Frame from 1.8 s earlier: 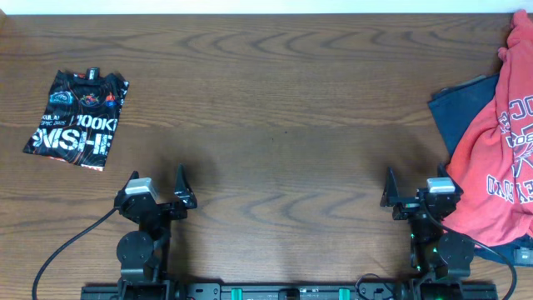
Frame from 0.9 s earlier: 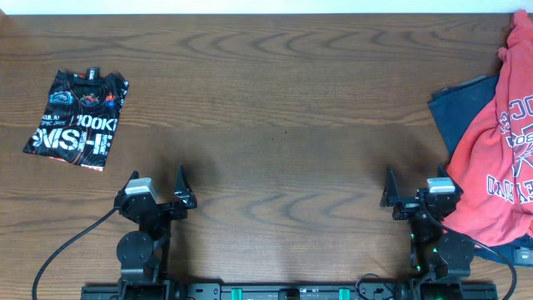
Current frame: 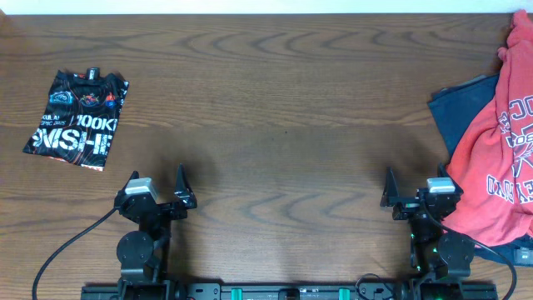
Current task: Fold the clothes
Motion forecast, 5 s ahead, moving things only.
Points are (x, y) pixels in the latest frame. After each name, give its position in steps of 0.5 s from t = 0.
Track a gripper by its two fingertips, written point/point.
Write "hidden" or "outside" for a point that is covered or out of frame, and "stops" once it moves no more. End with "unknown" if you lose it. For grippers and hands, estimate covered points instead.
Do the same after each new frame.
red printed T-shirt: (497, 153) (497, 153) (497, 153) (497, 153) (497, 153) (497, 153) (497, 153) (496, 132) (491, 111) (478, 116) (434, 118)
robot's left gripper: (139, 172)/(181, 166) (139, 172)/(181, 166) (150, 173)/(189, 168) (152, 178)/(191, 169) (152, 174)/(191, 164) (152, 175)/(192, 165) (152, 175)/(192, 166) (153, 176)/(192, 166) (153, 178)/(193, 169) (153, 178)/(193, 168) (152, 172)/(192, 163)
robot's right gripper: (389, 168)/(436, 165) (389, 168)/(436, 165) (393, 174)/(438, 175) (395, 165)/(441, 167) (455, 173)/(497, 202) (520, 220)/outside (508, 236)/(508, 236) outside (508, 92)/(508, 92) (420, 162)/(420, 162) (331, 135)/(332, 135)

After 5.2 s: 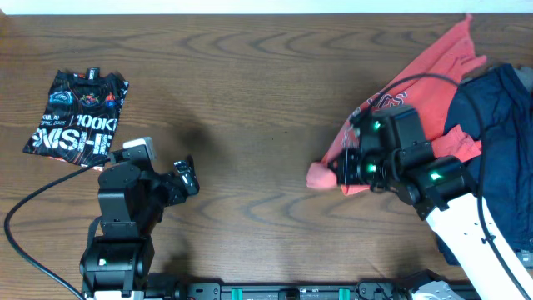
red printed T-shirt: (408, 118) (400, 123) (397, 125) (397, 125) (397, 125) (376, 124) (253, 115) (244, 114) stops
robot's left gripper: (151, 166)/(191, 156) (151, 162)/(190, 151) (193, 170)/(221, 153) (260, 176)/(288, 170) (298, 179)/(320, 180) (281, 155)/(282, 155) (160, 101)/(191, 86) (209, 161)/(241, 147) (234, 161)/(235, 161) (172, 186)/(180, 181) (199, 163)/(229, 143)
robot's right gripper: (330, 169)/(331, 169) (327, 153)/(359, 153) (385, 153)/(425, 168) (395, 154)/(434, 172) (395, 156)/(434, 174) stops

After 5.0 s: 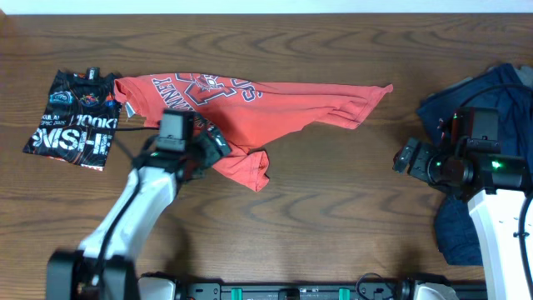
red printed T-shirt: (240, 114) (231, 126) (222, 137) (213, 149) (213, 149) (213, 148) (264, 123) (249, 146) (242, 148) (261, 135) (277, 113)
robot's left gripper: (199, 163)/(229, 143) (221, 172)/(223, 171) (166, 201)/(167, 200) (153, 198)/(154, 197) (154, 198)/(155, 197) (154, 190)/(155, 189) (128, 114)/(129, 114) (155, 163)/(155, 162) (153, 153)/(153, 152) (132, 116)/(133, 115) (82, 70)/(84, 70)
robot's right gripper: (396, 157)/(437, 176) (396, 159)/(437, 177) (383, 163)/(420, 174) (354, 151)/(383, 165) (357, 141)/(366, 150) (361, 148)/(361, 148) (397, 68)/(397, 68) (402, 149)/(402, 149) (399, 145)/(399, 145) (413, 101)/(413, 101) (505, 47)/(505, 47)

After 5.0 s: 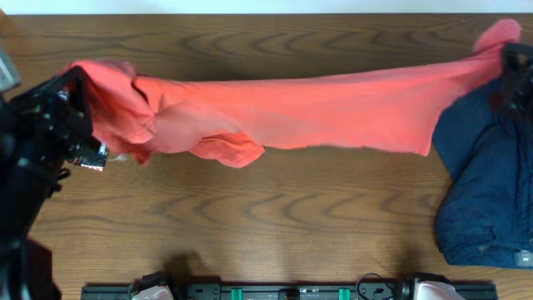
red printed T-shirt: (278, 112) (280, 120) (287, 108) (295, 93) (304, 77) (305, 88) (305, 104) (305, 111) stops
robot's left gripper: (80, 69)/(81, 69) (75, 50)/(76, 50) outside outside (167, 94)/(168, 93) (190, 194)/(191, 194) (176, 185)/(177, 184) (184, 130)/(185, 129) (185, 130)/(201, 117) (197, 147)/(217, 133) (213, 141)/(214, 141)
robot's right gripper: (510, 48)/(510, 48) (516, 32)/(516, 32) outside outside (478, 83)/(478, 83) (440, 175)/(440, 175) (433, 176)/(433, 176) (429, 133)/(429, 133) (423, 122)/(435, 128) (412, 147)/(422, 151) (409, 155)/(418, 159)

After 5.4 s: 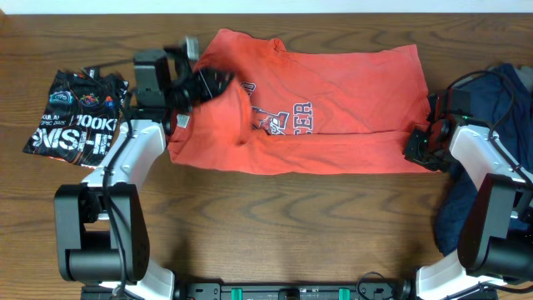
red printed T-shirt: (305, 109) (305, 109) (305, 109) (305, 109) (294, 114) (277, 123) (270, 127) (270, 127) (269, 127) (274, 131) (283, 139)
robot's left gripper: (228, 73)/(234, 70) (210, 134)/(231, 113) (163, 154)/(195, 137) (166, 151)/(188, 139) (166, 163)/(166, 163) (135, 190)/(138, 187) (110, 177)/(135, 153) (147, 171)/(175, 152) (159, 179)/(187, 162) (160, 197)/(190, 180) (160, 197)/(190, 180)
robot's right gripper: (409, 155)/(418, 160) (408, 156)/(418, 160) (408, 157)/(418, 161) (408, 158)/(418, 162) (408, 163)/(417, 167) (400, 164)/(411, 169) (398, 150)/(419, 159) (385, 154)/(407, 161) (383, 159)/(406, 166) (389, 187)/(411, 194) (398, 203)/(421, 211)

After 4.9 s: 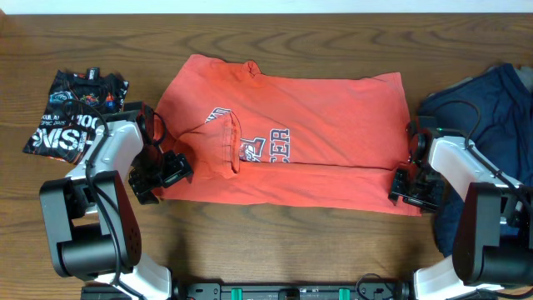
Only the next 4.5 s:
red printed T-shirt: (283, 139) (284, 141) (285, 142) (285, 142) (282, 144) (278, 152) stops
robot's left gripper: (160, 200)/(190, 182) (161, 205)/(190, 188) (157, 213)/(184, 194) (148, 196)/(173, 175) (146, 212)/(172, 191) (138, 226)/(163, 202) (125, 187)/(156, 160) (159, 68)/(196, 59) (178, 62)/(211, 57) (199, 79)/(206, 78)
robot's right gripper: (397, 203)/(420, 211) (399, 205)/(422, 213) (401, 207)/(424, 215) (401, 207)/(425, 215) (401, 207)/(425, 215) (400, 207)/(424, 215) (400, 160)/(436, 174) (393, 153)/(426, 166) stops

